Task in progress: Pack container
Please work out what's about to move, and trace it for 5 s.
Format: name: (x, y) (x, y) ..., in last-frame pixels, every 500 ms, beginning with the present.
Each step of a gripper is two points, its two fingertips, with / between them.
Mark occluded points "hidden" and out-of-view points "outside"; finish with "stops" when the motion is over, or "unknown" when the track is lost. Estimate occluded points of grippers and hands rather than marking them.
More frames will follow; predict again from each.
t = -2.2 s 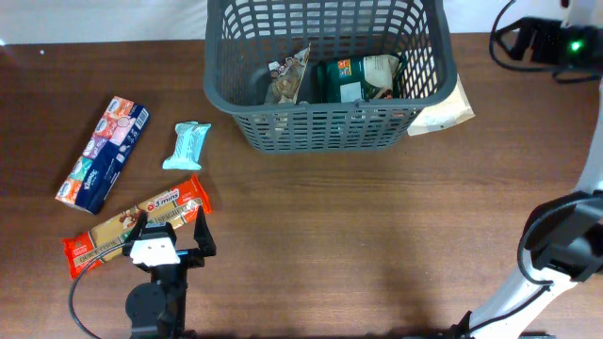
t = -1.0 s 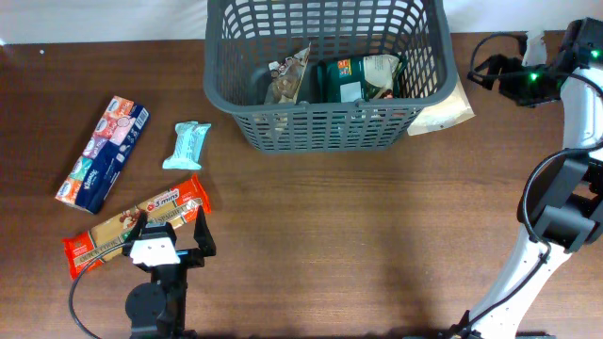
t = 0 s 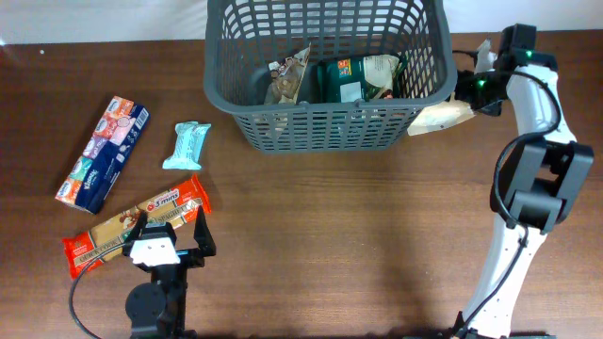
beige paper pouch: (429, 89) (429, 89) (429, 89) (429, 91) (440, 98) (464, 114) (479, 124) stops
robot's right gripper: (435, 95)/(469, 105) (445, 97)/(461, 102) (455, 100)/(455, 100) (451, 112)/(451, 112) (461, 120)/(461, 120) (494, 139)/(494, 139) (508, 145)/(508, 145) (505, 105)/(533, 121) (467, 91)/(503, 103) (469, 99)/(511, 104) (466, 111)/(507, 116)

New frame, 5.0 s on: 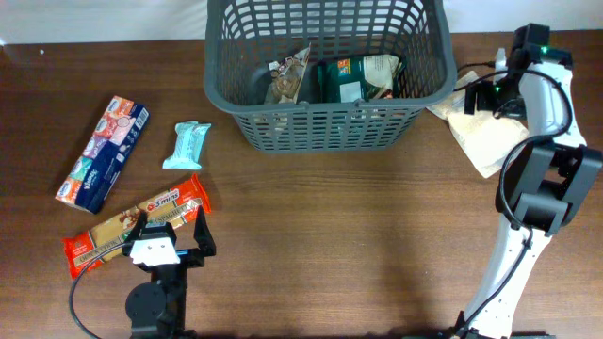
beige paper pouch: (482, 125) (482, 125) (482, 124) (483, 123) (488, 122) (489, 123) (491, 123) (493, 123) (498, 115) (508, 88) (526, 62)
robot's right gripper: (466, 111)/(507, 116) (459, 115)/(499, 120) (462, 121)/(491, 125) (478, 125)/(479, 125) (452, 120)/(490, 125) (453, 125)/(492, 128) (456, 131)/(496, 129) (479, 130)/(482, 129) (482, 128)/(482, 128) (500, 87)/(500, 87) (520, 56)/(520, 56)

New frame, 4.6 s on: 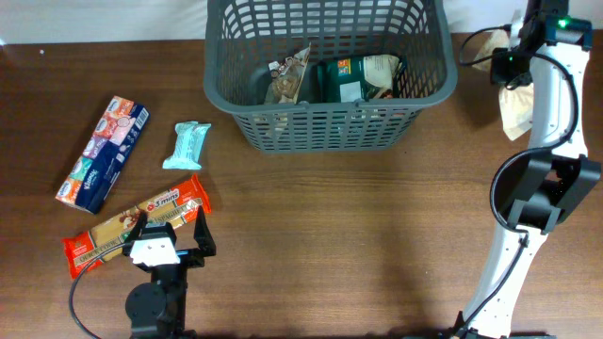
beige paper pouch: (513, 81) (531, 56) (515, 30) (448, 28) (368, 39) (350, 56) (351, 69) (340, 78) (331, 84) stops
crinkled brown snack bag: (287, 80) (287, 80) (287, 80) (287, 80) (287, 80) (287, 80) (287, 80) (280, 78) (273, 76) stops
robot's right gripper: (505, 78)/(505, 78) (527, 45)/(527, 45) outside outside (359, 17)/(359, 17) (345, 57)/(345, 57) (348, 73)/(348, 73) (345, 76)/(382, 63) (359, 23)/(406, 7) outside outside

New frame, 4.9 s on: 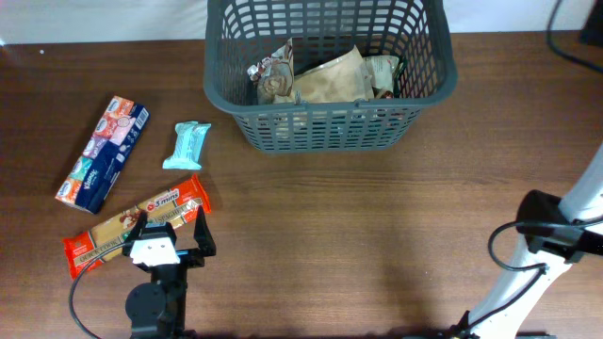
robot's left gripper: (149, 213)/(199, 208) (149, 213)/(199, 208) (148, 213)/(198, 208) (153, 206)/(204, 205) (94, 197)/(167, 197) (106, 185)/(167, 182) (122, 196)/(176, 194) (137, 179)/(186, 191) (78, 178)/(134, 173) (69, 141)/(120, 139) (85, 152)/(128, 157)
robot's right gripper: (601, 26)/outside (568, 86)/outside stops

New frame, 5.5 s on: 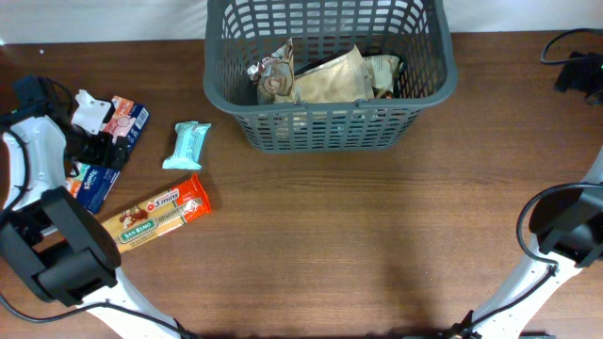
blue multicoloured tissue pack: (103, 154) (103, 154) (103, 154) (104, 154) (105, 154) (105, 154) (106, 154) (107, 154) (106, 152) (99, 127) (112, 32)
robot's left gripper: (86, 149)/(127, 158) (65, 158)/(109, 167) (63, 165)/(105, 171) (77, 173)/(116, 178) (83, 168)/(121, 172) (78, 167)/(117, 171) (83, 173)/(121, 177) (86, 172)/(123, 175) (103, 172)/(108, 172) (103, 158)/(109, 157) (105, 38)/(113, 38)

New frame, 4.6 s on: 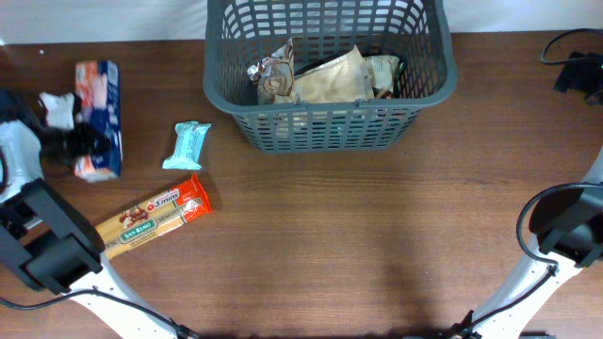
blue multicoloured tissue pack: (98, 121) (115, 9) (217, 2) (255, 2) (289, 11) (321, 36) (323, 50) (316, 52) (318, 72) (320, 87) (320, 87)
robot's left gripper: (100, 143)/(106, 142) (115, 4)/(124, 5) outside outside outside (313, 49)/(318, 55) (293, 63)/(297, 69) (287, 68)/(291, 74) (285, 74)/(294, 88) (283, 60)/(298, 82) (251, 9)/(278, 43)

